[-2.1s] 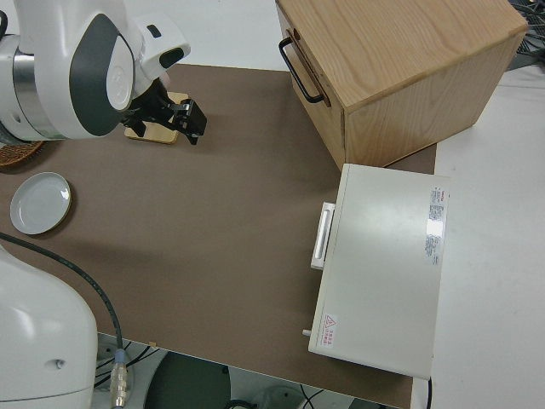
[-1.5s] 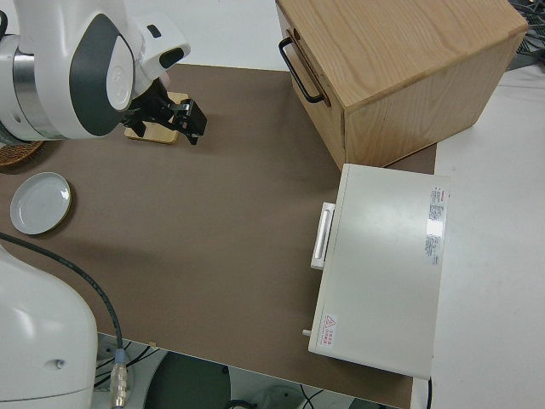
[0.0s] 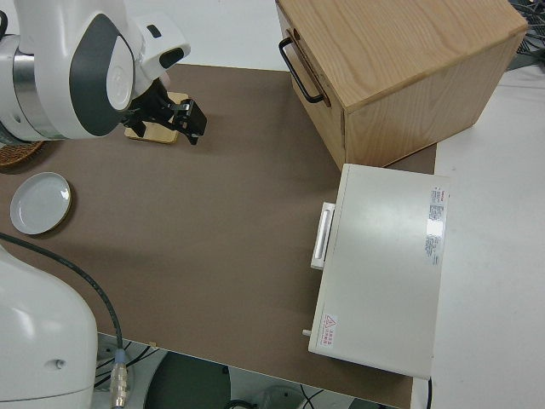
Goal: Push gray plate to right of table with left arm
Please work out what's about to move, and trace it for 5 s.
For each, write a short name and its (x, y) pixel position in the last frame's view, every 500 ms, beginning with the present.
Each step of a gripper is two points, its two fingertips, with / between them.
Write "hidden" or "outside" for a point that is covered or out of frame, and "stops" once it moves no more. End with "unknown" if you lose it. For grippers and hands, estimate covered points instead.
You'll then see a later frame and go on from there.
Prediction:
gray plate: (40, 203) (40, 203) (40, 203) (40, 203) (40, 203) (40, 203) (40, 203) (41, 203) (41, 203) (43, 203) (59, 205)
left gripper: outside outside outside outside outside outside (27, 202)/(2, 201) (25, 203)/(6, 202) (22, 204)/(11, 203) (21, 205)/(16, 205) (35, 208)/(32, 208)

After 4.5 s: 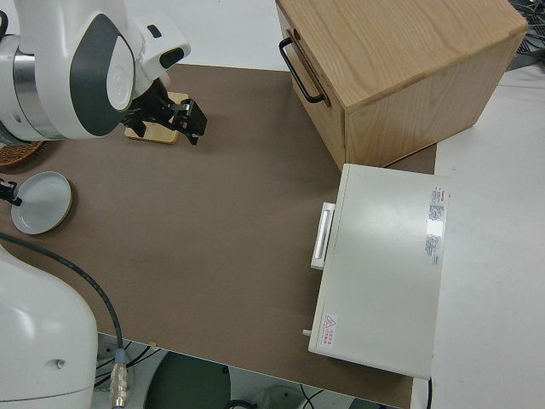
gray plate: (42, 203) (57, 204) (73, 206) (85, 210) (96, 214) (108, 217) (122, 220) (134, 222) (144, 224) (155, 225) (168, 230)
left gripper: (20, 204)/(15, 204) (34, 207)/(31, 207) (49, 210)/(46, 210) (61, 215)/(57, 215) (71, 220)/(68, 220) (82, 223)/(79, 223) (95, 226)/(91, 226) (106, 228)/(103, 228) (116, 230)/(113, 230) (127, 232)/(123, 232) (139, 236)/(136, 236)

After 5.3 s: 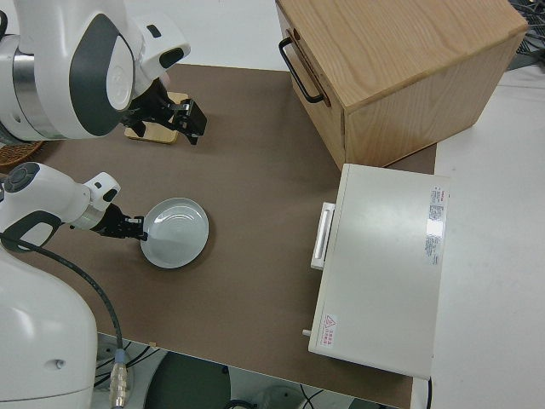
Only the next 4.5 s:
left gripper: (146, 239)/(142, 239) (150, 237)/(139, 239) (154, 235)/(135, 239) (151, 230)/(126, 235) (125, 216)/(96, 214) outside outside outside outside outside

